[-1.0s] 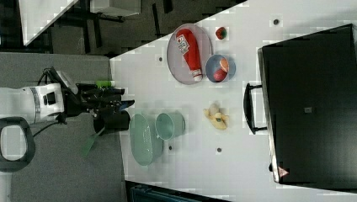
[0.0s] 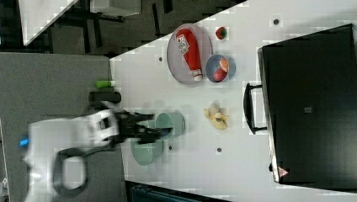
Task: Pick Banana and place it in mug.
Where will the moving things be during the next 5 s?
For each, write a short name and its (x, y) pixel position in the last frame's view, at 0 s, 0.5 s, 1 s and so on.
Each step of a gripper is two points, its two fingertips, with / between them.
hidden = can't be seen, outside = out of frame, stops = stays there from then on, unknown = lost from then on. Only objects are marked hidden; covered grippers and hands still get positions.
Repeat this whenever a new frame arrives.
peeled toy banana: (216, 117) (216, 117) (216, 117) (213, 117) (209, 117) (193, 116) (157, 114) (143, 119) (142, 128) (151, 127) (160, 125)
robot gripper: (172, 129)/(155, 116) (196, 124)/(183, 115) (220, 119)/(212, 114) (225, 119)/(219, 116) (217, 122)/(212, 119) (199, 123)/(195, 120) (163, 122)/(159, 120) (148, 127)/(143, 125) (146, 137)/(142, 135) (148, 132)/(143, 131) (151, 127)/(144, 127)

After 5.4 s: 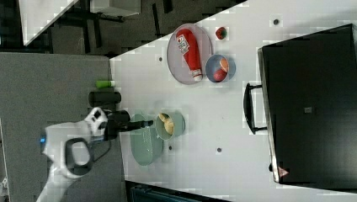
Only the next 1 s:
robot gripper: (153, 122)/(144, 123) (151, 131)/(140, 134) (149, 139)/(135, 145)

